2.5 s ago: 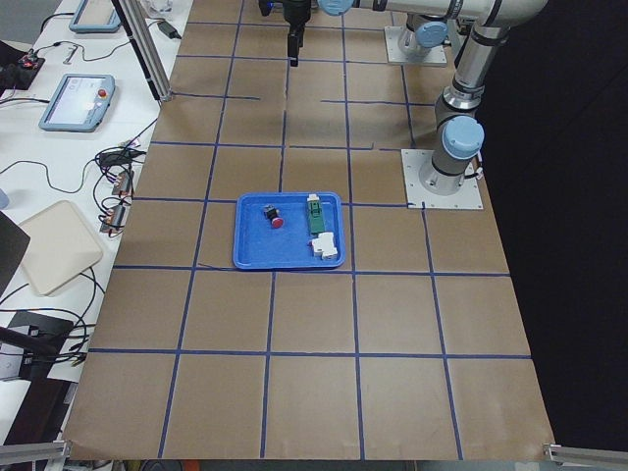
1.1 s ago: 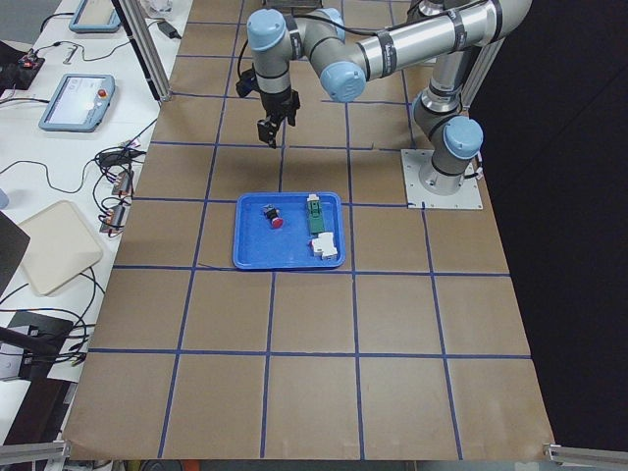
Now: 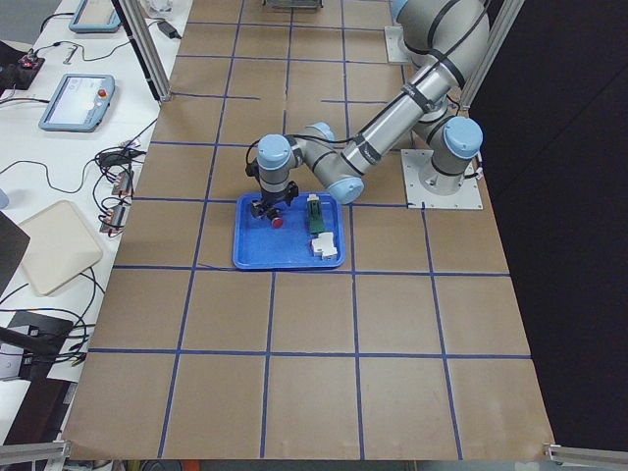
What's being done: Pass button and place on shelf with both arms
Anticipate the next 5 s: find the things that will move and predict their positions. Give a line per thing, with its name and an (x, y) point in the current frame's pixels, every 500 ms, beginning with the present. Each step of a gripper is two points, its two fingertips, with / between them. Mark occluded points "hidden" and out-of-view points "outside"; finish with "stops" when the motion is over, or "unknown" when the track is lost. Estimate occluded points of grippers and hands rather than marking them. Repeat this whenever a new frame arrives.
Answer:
robot's left gripper: (264, 218)/(288, 205) (259, 222)/(281, 210) (260, 225)/(279, 214) (268, 223)/(276, 219) (264, 196)/(272, 191) (261, 136)/(270, 132) (263, 65)/(272, 63) (280, 24)/(289, 24) (290, 3)/(299, 3) outside outside

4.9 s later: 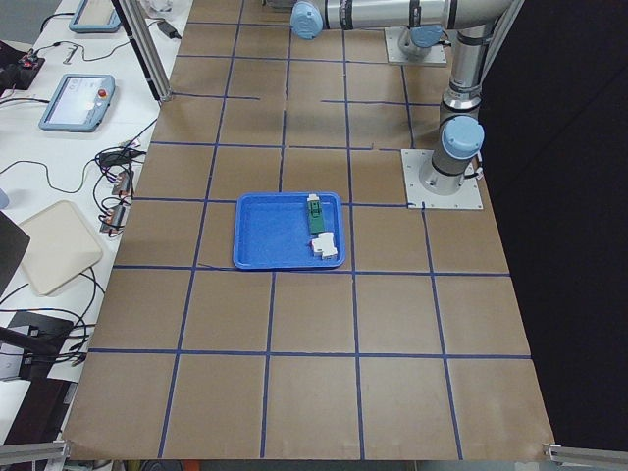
robot's left gripper: outside outside outside outside outside outside (292, 22)/(317, 11) (287, 55)/(309, 41) (292, 76)/(304, 56) (295, 75)/(299, 56) (296, 67)/(297, 48)

